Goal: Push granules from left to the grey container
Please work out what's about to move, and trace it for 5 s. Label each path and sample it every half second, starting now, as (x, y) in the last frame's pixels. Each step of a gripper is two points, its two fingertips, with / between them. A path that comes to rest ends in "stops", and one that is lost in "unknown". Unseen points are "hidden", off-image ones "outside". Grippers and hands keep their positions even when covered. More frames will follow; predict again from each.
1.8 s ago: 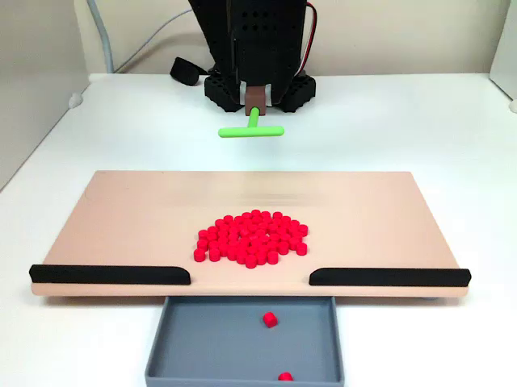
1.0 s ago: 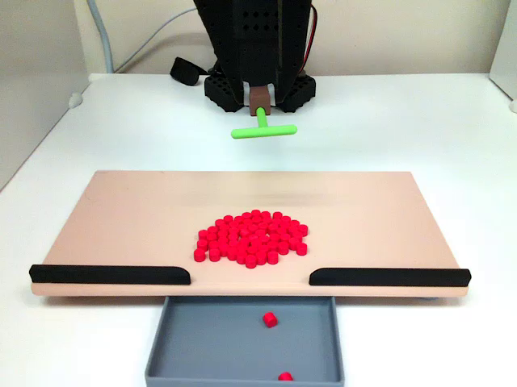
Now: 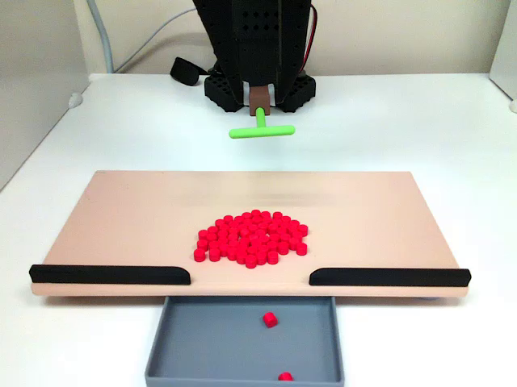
green T-shaped pusher with brown handle: (261, 114) (261, 114) (285, 114) (309, 114) (327, 118) (329, 134) (338, 157) (355, 180) (368, 202) (370, 216) (361, 223)
gripper: (246, 100)/(260, 100) (246, 100)/(261, 100) (274, 97)/(287, 97) (301, 95)/(315, 96) (324, 103)/(338, 105) (347, 114)/(357, 118) (363, 137)/(372, 144) (398, 169)/(405, 176) (402, 183)/(407, 191) (401, 199)/(406, 207) (392, 211)/(398, 221)

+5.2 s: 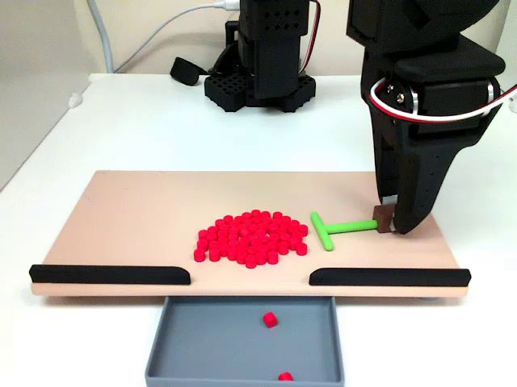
green T-shaped pusher with brown handle: (356, 226) (348, 228) (341, 229) (338, 231) (335, 233) (331, 234) (328, 235) (353, 214) (421, 164) (304, 120) (256, 126)
gripper: (388, 212)/(393, 221) (378, 214)/(383, 223) (371, 216)/(376, 225) (371, 216)/(376, 225) (364, 217)/(370, 226) (359, 218)/(365, 226) (357, 217)/(363, 226) (363, 216)/(369, 225) (437, 149)/(449, 154) (301, 103)/(315, 104) (243, 109)/(257, 109)

